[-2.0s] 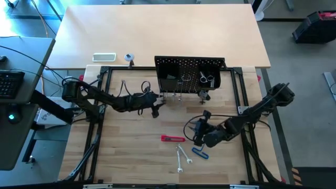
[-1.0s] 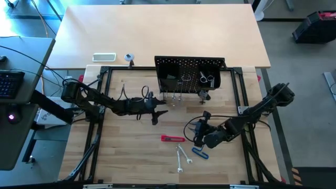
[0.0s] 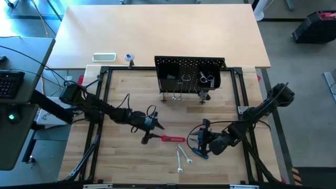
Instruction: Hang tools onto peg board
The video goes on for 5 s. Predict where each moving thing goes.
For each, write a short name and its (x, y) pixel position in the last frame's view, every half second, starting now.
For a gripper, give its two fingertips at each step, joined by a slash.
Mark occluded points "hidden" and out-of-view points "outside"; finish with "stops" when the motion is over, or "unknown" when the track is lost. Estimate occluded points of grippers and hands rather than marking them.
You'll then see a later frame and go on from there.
larger silver wrench: (185, 154) (185, 154) (185, 154) (185, 154) (185, 153) (184, 152) (187, 147) (192, 142) stops
blue T-handle hex key: (203, 146) (203, 146) (203, 146) (203, 146) (203, 146) (203, 146) (203, 146) (205, 144) (208, 142) (212, 140) (214, 139)
robot's left gripper: (164, 130)/(162, 138) (162, 135)/(160, 142) (165, 139)/(163, 147) (173, 149)/(169, 156) (176, 148)/(173, 154) (177, 144)/(175, 149) (175, 144)/(173, 149) (176, 143)/(173, 148) (176, 143)/(173, 148) (177, 139)/(175, 144) (179, 139)/(177, 143)
robot's right gripper: (189, 138)/(190, 134) (188, 147)/(189, 143) (185, 155)/(185, 151) (183, 160)/(183, 155) (183, 153)/(184, 147) (182, 151)/(183, 145) (186, 146)/(187, 141) (187, 144)/(189, 138) (189, 142)/(191, 139) stops

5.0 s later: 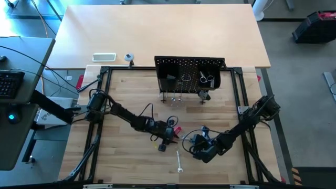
robot's left gripper: (179, 139)/(177, 143) (179, 137)/(177, 143) (178, 129)/(176, 135) (177, 132)/(176, 138) (181, 126)/(180, 132) stops
robot's right gripper: (190, 140)/(190, 140) (189, 140)/(189, 140) (190, 141)/(190, 141) (185, 145)/(187, 140) (185, 143)/(186, 140) (185, 143)/(186, 140) (185, 143)/(186, 140) (185, 145)/(187, 141) (187, 147)/(189, 142) (189, 145)/(189, 144) (188, 144)/(188, 144)

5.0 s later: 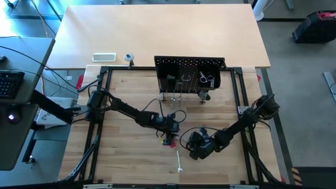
larger silver wrench: (188, 142) (186, 144) (185, 140) (184, 133) (182, 130) (179, 128) (177, 127) (174, 124) (168, 114) (163, 109) (167, 105)
robot's left gripper: (180, 128)/(179, 133) (177, 125)/(177, 130) (171, 122)/(169, 127) (166, 117)/(165, 124) (172, 119)/(172, 126) (178, 120)/(177, 127) (180, 123)/(179, 126) (180, 126)/(180, 126) (168, 114)/(168, 114) (164, 108)/(164, 108) (168, 105)/(168, 105)
robot's right gripper: (188, 144)/(188, 144) (188, 145)/(188, 145) (186, 141)/(186, 141) (184, 130)/(184, 130) (179, 125)/(179, 125) (178, 126)/(178, 126) (178, 126)/(178, 126) (179, 126)/(179, 124) (182, 128)/(185, 121) stops

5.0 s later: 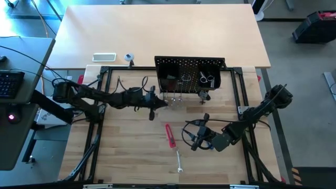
larger silver wrench: (167, 105) (169, 102) (168, 99) stops
smaller silver wrench: (179, 161) (179, 161) (179, 161) (179, 161) (179, 161) (179, 161) (179, 161) (179, 160) (180, 160) (180, 159) (181, 154)
robot's left gripper: (168, 105)/(168, 105) (169, 101)/(169, 101) (168, 97)/(168, 97) (167, 91)/(168, 92) (165, 90)/(166, 93) (160, 102)/(161, 107) (165, 141)/(162, 147) (175, 151)/(171, 155) (181, 153)/(176, 156) (176, 153)/(176, 154) (178, 145)/(178, 145)
robot's right gripper: (182, 128)/(186, 121) (183, 129)/(186, 122) (183, 129)/(186, 122) (183, 129)/(186, 122) (183, 129)/(186, 122) (185, 142)/(187, 135) (183, 161)/(183, 154) (185, 165)/(185, 159) (188, 167)/(188, 160) (187, 166)/(187, 159) (185, 159)/(187, 153)

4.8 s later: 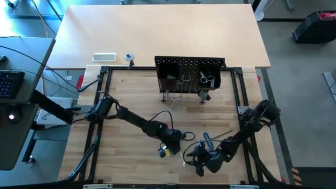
smaller silver wrench: (182, 156) (181, 150) (181, 145) (181, 142) stops
robot's left gripper: (178, 149)/(178, 149) (178, 140)/(178, 140) (177, 140)/(177, 140) (177, 135)/(176, 137) (177, 137)/(175, 142) (177, 138)/(173, 144) (177, 138)/(174, 144) (178, 138)/(174, 144) (177, 138)/(174, 144) (177, 138)/(174, 144) (173, 139)/(172, 141)
robot's right gripper: (186, 162)/(187, 156) (186, 157)/(187, 151) (191, 150)/(192, 145) (192, 148)/(194, 143) (192, 147)/(193, 143) (193, 148)/(194, 143) (193, 148)/(194, 144) (191, 146)/(193, 142) (192, 147)/(193, 144) stops

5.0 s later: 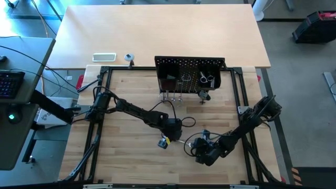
smaller silver wrench: (181, 142) (181, 142) (180, 142) (180, 142) (180, 142) (180, 142) (178, 144) (176, 147) (174, 148) (173, 148) (171, 148)
robot's left gripper: (173, 139)/(172, 141) (173, 139)/(173, 139) (170, 139)/(168, 142) (171, 138)/(169, 142) (167, 136)/(165, 139) (166, 137)/(165, 139) (166, 138)/(166, 139) stops
robot's right gripper: (192, 146)/(193, 145) (192, 145)/(193, 144) (193, 146)/(193, 144) (189, 145)/(189, 144) (189, 145)/(189, 144) (189, 146)/(189, 144) (188, 146)/(188, 144) (183, 148)/(184, 141) (177, 149)/(178, 143) (176, 152)/(178, 146) (178, 151)/(179, 149)

